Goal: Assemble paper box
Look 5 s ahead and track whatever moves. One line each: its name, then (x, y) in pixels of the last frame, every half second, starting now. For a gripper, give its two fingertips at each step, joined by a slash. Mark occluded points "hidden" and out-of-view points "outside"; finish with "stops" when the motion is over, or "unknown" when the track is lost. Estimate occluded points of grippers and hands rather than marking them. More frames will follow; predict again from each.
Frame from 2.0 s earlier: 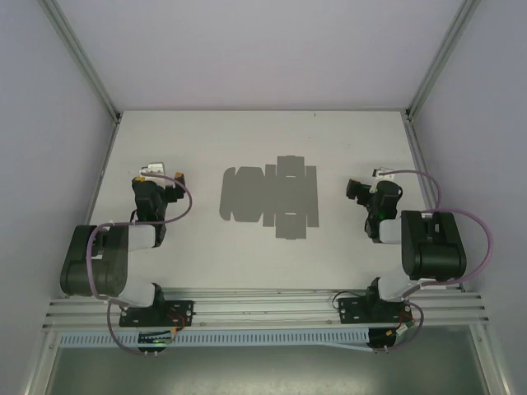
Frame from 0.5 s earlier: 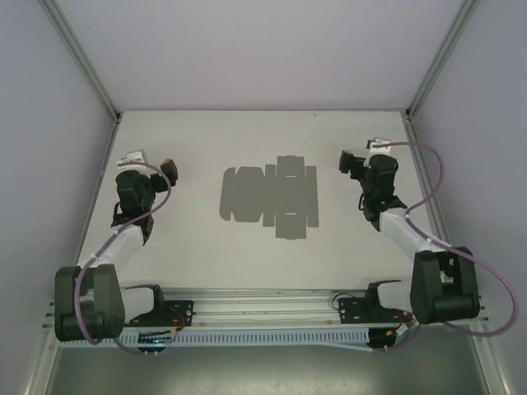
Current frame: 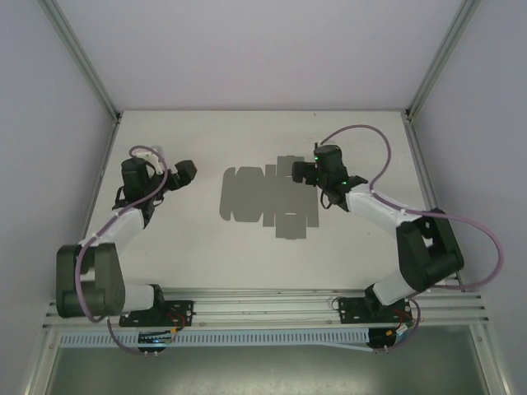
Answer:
grey cardboard box blank: (271, 196) (271, 196) (271, 194) (268, 190) (269, 189) (271, 184) (273, 180) (273, 179) (272, 142) (269, 143) (266, 145)
robot's left gripper: (172, 169)/(192, 162) (209, 187)/(226, 180) (226, 192)/(242, 186) (216, 192)/(236, 186) (216, 193)/(235, 186) (225, 185)/(241, 179) (232, 174)/(242, 172) (238, 172)/(238, 172) (228, 150)/(228, 150) (223, 153)/(223, 153) (219, 154)/(219, 154)
robot's right gripper: (299, 162)/(326, 166) (294, 183)/(312, 188) (296, 182)/(312, 187) (296, 179)/(310, 184) (296, 179)/(310, 184) (299, 177)/(313, 182) (297, 177)/(311, 182) (308, 178)/(324, 185) (324, 157)/(332, 162) (320, 149)/(321, 150) (317, 146)/(317, 146)

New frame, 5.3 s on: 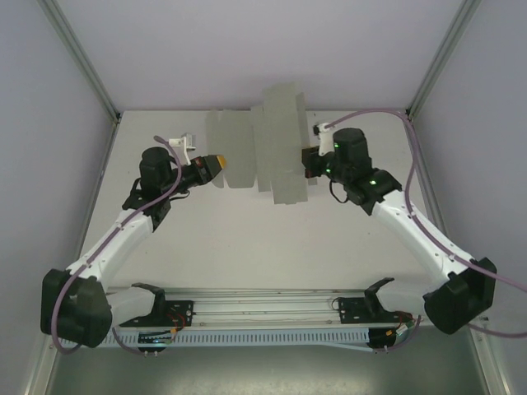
grey cardboard box blank: (264, 146) (263, 163) (266, 184) (267, 196) (265, 194) (265, 192) (265, 190) (265, 189) (270, 186) (268, 184) (266, 183)
robot's left gripper: (224, 157)/(224, 157) (229, 176)/(232, 175) (212, 203)/(228, 196) (217, 162)/(239, 154) (233, 146)/(250, 138) (240, 149)/(256, 142) (253, 153)/(263, 147) (254, 155)/(264, 149) (223, 181)/(238, 180) (231, 174)/(243, 177) (239, 172)/(248, 177)
robot's right gripper: (302, 147)/(303, 147) (288, 151)/(288, 150) (289, 162)/(289, 161) (280, 162)/(280, 162) (277, 159)/(277, 159) (279, 156)/(279, 156) (278, 155)/(279, 155) (279, 154)/(279, 154) (288, 152)/(288, 152) stops

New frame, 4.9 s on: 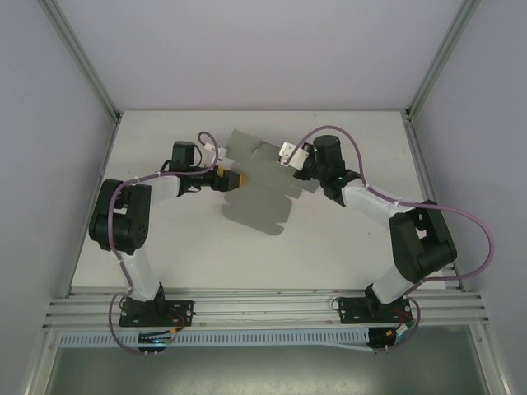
grey cardboard box blank: (266, 182) (267, 184) (266, 184) (265, 185) (264, 188) (263, 193) (262, 195) (267, 196) (268, 195) (271, 193) (273, 190)
robot's left gripper: (235, 173)/(245, 178) (246, 170)/(251, 174) (246, 172)/(249, 174) (249, 172)/(250, 172) (247, 175)/(250, 176) (246, 178)/(253, 179) (246, 179)/(248, 179) (254, 178)/(257, 178) (255, 180)/(265, 180) (264, 179)/(274, 179) (269, 180)/(278, 181)
robot's right gripper: (291, 149)/(291, 149) (290, 150)/(291, 150) (291, 151)/(291, 151) (292, 148)/(292, 148) (288, 155)/(288, 154) (288, 156)/(288, 156) (288, 156)/(288, 155) (292, 156)/(292, 156) (291, 156)/(292, 156) (295, 157)/(295, 157) (298, 160)/(299, 160)

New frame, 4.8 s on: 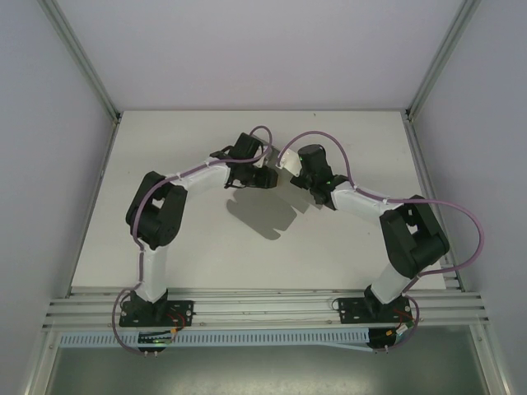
grey cardboard box blank: (273, 190) (270, 189) (265, 187) (262, 187) (262, 193) (263, 193) (262, 197) (259, 202) (255, 205) (261, 205) (265, 202)
robot's left gripper: (267, 180)/(276, 180) (265, 184)/(276, 185) (225, 176)/(246, 177) (237, 172)/(252, 176) (242, 175)/(252, 178) (248, 180)/(253, 182) (249, 183)/(251, 183) (246, 185)/(248, 185) (236, 193)/(241, 193) (219, 192)/(233, 191) (226, 186)/(230, 185)
robot's right gripper: (297, 159)/(298, 159) (295, 161)/(296, 161) (291, 155)/(291, 154) (286, 157)/(286, 157) (286, 159)/(286, 158) (284, 160)/(284, 160) (282, 165)/(282, 164) (269, 182)/(270, 182) (267, 178)/(267, 177) (280, 175)/(280, 174) (278, 169)/(278, 169)

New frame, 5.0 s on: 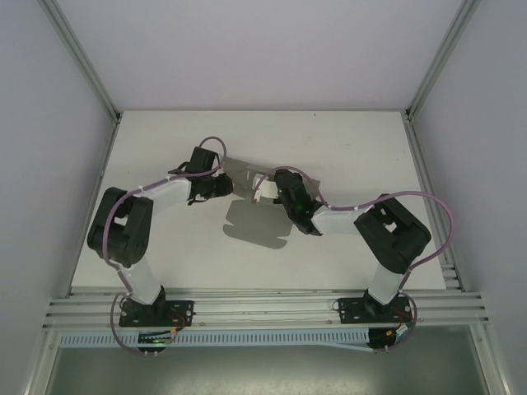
grey cardboard box blank: (265, 202) (266, 203) (263, 215) (264, 208) (266, 201) (266, 196) (264, 200) (264, 201) (264, 201) (265, 197) (266, 195)
robot's left gripper: (226, 186)/(230, 185) (241, 186)/(242, 185) (242, 196)/(243, 195) (220, 181)/(225, 179) (240, 177)/(241, 177) (246, 177)/(246, 176) (231, 170)/(234, 170) (235, 162)/(235, 162) (239, 172)/(241, 172) (245, 171)/(247, 171) (221, 185)/(225, 184)
robot's right gripper: (278, 169)/(278, 169) (277, 172)/(277, 172) (277, 185)/(277, 185) (277, 180)/(277, 180) (278, 171)/(279, 171) (277, 169)/(277, 169) (274, 169)/(274, 169) (274, 169)/(274, 169) (274, 169)/(274, 169) (278, 166)/(278, 166) (277, 165)/(277, 164)

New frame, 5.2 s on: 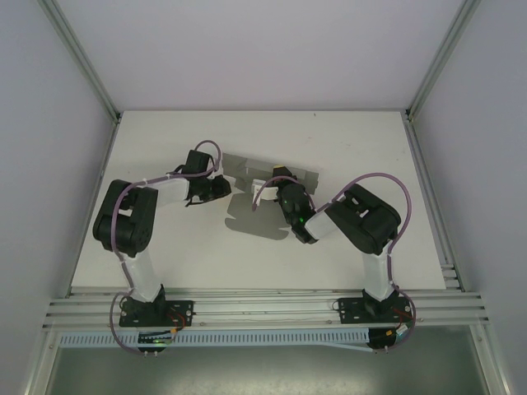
robot's left gripper: (226, 189)/(229, 188) (249, 181)/(252, 180) (252, 188)/(254, 187) (231, 177)/(237, 175) (193, 131)/(215, 127) (226, 142)/(237, 151) (232, 155)/(235, 158) (235, 160)/(235, 160) (248, 166)/(249, 167) (245, 182)/(253, 186) (221, 167)/(246, 174)

